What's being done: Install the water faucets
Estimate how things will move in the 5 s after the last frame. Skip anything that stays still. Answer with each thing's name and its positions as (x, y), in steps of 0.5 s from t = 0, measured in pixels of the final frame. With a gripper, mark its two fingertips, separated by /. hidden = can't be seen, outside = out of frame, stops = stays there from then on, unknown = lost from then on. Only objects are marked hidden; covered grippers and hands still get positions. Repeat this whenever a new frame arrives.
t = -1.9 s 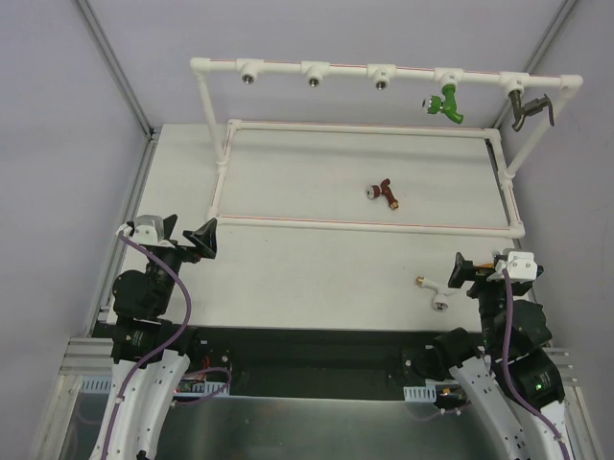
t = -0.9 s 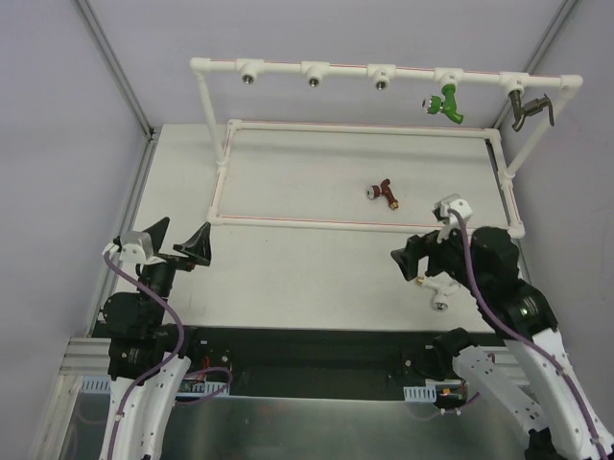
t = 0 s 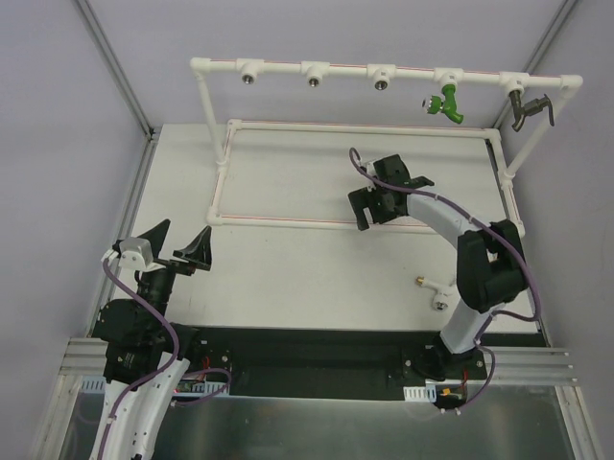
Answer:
white pipe frame: (387, 148) (387, 148) (377, 159) (366, 171) (361, 176) stops
orange faucet: hidden (492, 270) (490, 272) (486, 290) hidden (485, 297) stops
robot's right gripper: (360, 226)/(387, 216) (348, 236)/(369, 221) (331, 241)/(338, 232) (292, 239)/(292, 239) (284, 254)/(295, 232) (359, 258)/(387, 247) (402, 287)/(435, 295) (399, 286)/(428, 292) (369, 264)/(396, 263) (409, 272)/(438, 276) (412, 284)/(436, 285)

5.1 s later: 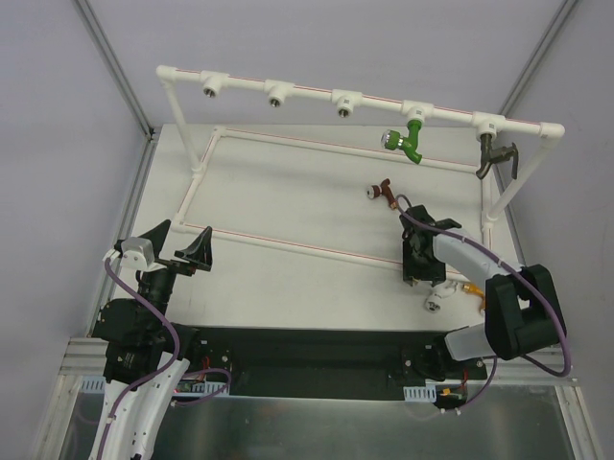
white faucet with chrome knob: (435, 292) (394, 285) (381, 281) (380, 281) (350, 276) (330, 271) (341, 263) (368, 257) stops
robot's left gripper: (169, 218)/(208, 225) (169, 218)/(208, 225) (170, 218)/(209, 225) (170, 218)/(209, 225) (178, 217)/(216, 228) (220, 215)/(250, 228) (282, 232)/(308, 255) (317, 242)/(340, 272) (355, 246)/(373, 277) (366, 257)/(379, 277) (375, 261)/(379, 268)
robot's right gripper: (412, 284)/(431, 284) (369, 275)/(386, 271) (368, 269)/(386, 262) (362, 277)/(375, 270) (341, 279)/(348, 276) (321, 249)/(328, 248) (348, 243)/(353, 245) (383, 240)/(386, 244) (386, 242)/(389, 247) (389, 241)/(392, 245) (383, 242)/(386, 246)

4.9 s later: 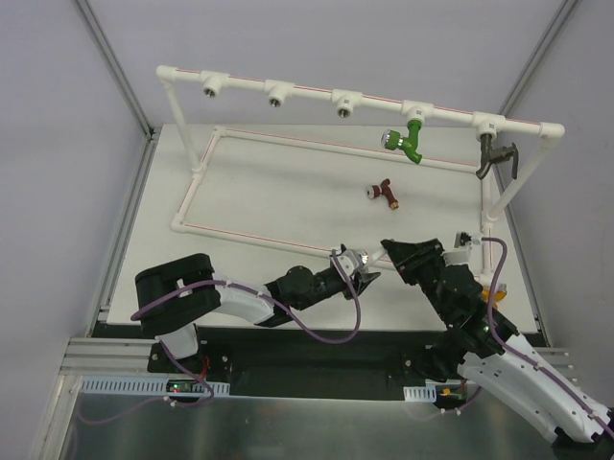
white pipe frame: (361, 176) (361, 176) (361, 176) (361, 176) (361, 176) (353, 174) (325, 167) (302, 164) (296, 166) stops
white faucet with chrome knob: (369, 257) (350, 241) (302, 218) (244, 211) (220, 218) (216, 218) (210, 218) (207, 218) (214, 220) (244, 241) (275, 272)
robot's left gripper: (374, 259)/(380, 270) (365, 255)/(369, 260) (302, 225)/(307, 227) (245, 226)/(251, 228) (218, 238)/(224, 240) (217, 237)/(224, 239) (212, 236)/(218, 238) (208, 236)/(215, 237) (213, 236)/(220, 238) (253, 253)/(257, 258) (276, 283)/(277, 289)
robot's right gripper: (384, 241)/(386, 246) (392, 231)/(410, 246) (408, 239)/(441, 252) (372, 263)/(402, 254) (356, 264)/(369, 248) (351, 256)/(351, 253) (331, 248)/(331, 243) (310, 247)/(311, 242) (296, 247)/(303, 226) (309, 275)/(319, 248) (296, 285)/(303, 254)

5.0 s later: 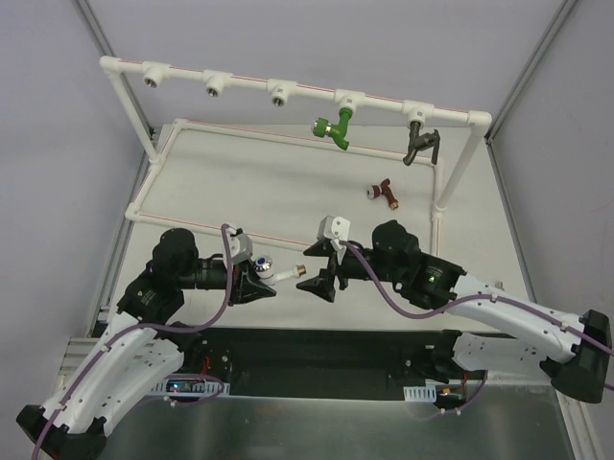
white faucet with chrome knob: (275, 272) (275, 278) (274, 278) (277, 273) (278, 273) (279, 271) (278, 273) (276, 274) (278, 272) (276, 265) (257, 241)
robot's left gripper: (276, 283)/(277, 289) (277, 289)/(277, 295) (275, 289)/(275, 296) (277, 274)/(276, 303) (278, 263)/(278, 286) (279, 264)/(278, 283) (281, 266)/(280, 280) (284, 268)/(282, 283) (284, 272)/(284, 280) (280, 265)/(281, 272) (259, 242)/(263, 245)
robot's right gripper: (296, 284)/(303, 254) (282, 296)/(284, 271) (282, 289)/(282, 279) (286, 283)/(287, 273) (286, 284)/(288, 273) (286, 282)/(288, 272) (285, 284)/(286, 273) (283, 286)/(285, 275) (284, 283)/(286, 273) (285, 287)/(289, 267) (324, 267)/(342, 233)

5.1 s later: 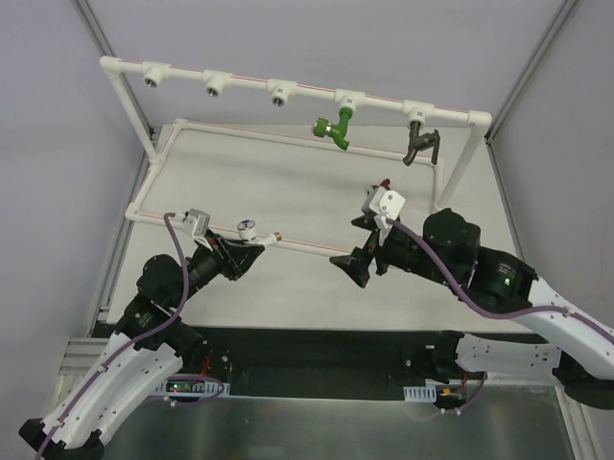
white pipe frame: (296, 166) (296, 166) (296, 166) (296, 166) (296, 166) (296, 166) (296, 170) (299, 179) (305, 185) stops
white faucet with chrome knob: (254, 238) (236, 207) (220, 174) (195, 158) (175, 147) (165, 143) (154, 136) (140, 125) (130, 121) (136, 119) (145, 119)
robot's left gripper: (257, 241)/(262, 243) (237, 212)/(243, 214) (222, 179)/(229, 179) (203, 162)/(210, 160) (180, 150)/(187, 149) (171, 149)/(178, 147) (161, 140)/(168, 138) (142, 126)/(149, 122) (133, 119)/(138, 115) (136, 118)/(140, 113) (149, 120)/(153, 115)
robot's right gripper: (331, 255)/(353, 221) (388, 133)/(426, 109) (453, 122)/(487, 117) (468, 135)/(497, 131) (465, 130)/(488, 124) (456, 133)/(477, 126) (460, 144)/(471, 140) (467, 162)/(480, 159) (475, 175)/(489, 171) (477, 177)/(503, 169) (480, 168)/(522, 153)

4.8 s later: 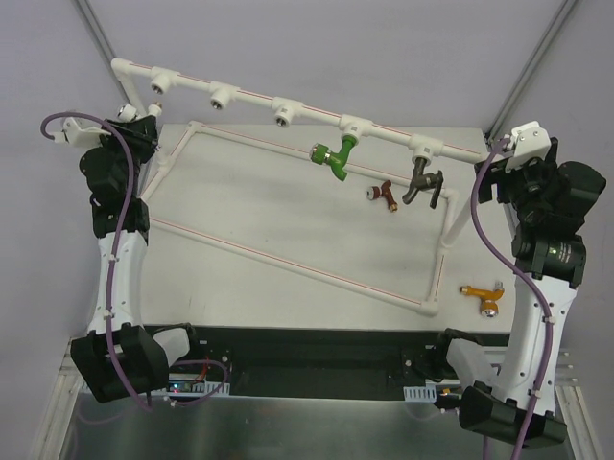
white pipe frame: (307, 187) (307, 187) (307, 187) (307, 187) (307, 189) (314, 192) stops
white faucet with chrome knob: (142, 120) (148, 118) (153, 124) (158, 131) (161, 129) (150, 118) (148, 108) (144, 102) stops
robot's left gripper: (145, 119)/(149, 115) (155, 117)/(158, 112) (162, 125)/(165, 121) (164, 131)/(167, 127) (167, 130)/(170, 125) (155, 113)/(156, 109) (155, 106)/(154, 102) (152, 99)/(151, 95) (153, 103)/(153, 99) stops
robot's right gripper: (479, 169)/(520, 154) (480, 149)/(525, 129) (416, 109)/(449, 75) (375, 138)/(395, 109) (379, 139)/(383, 132) (383, 150)/(388, 141) stops

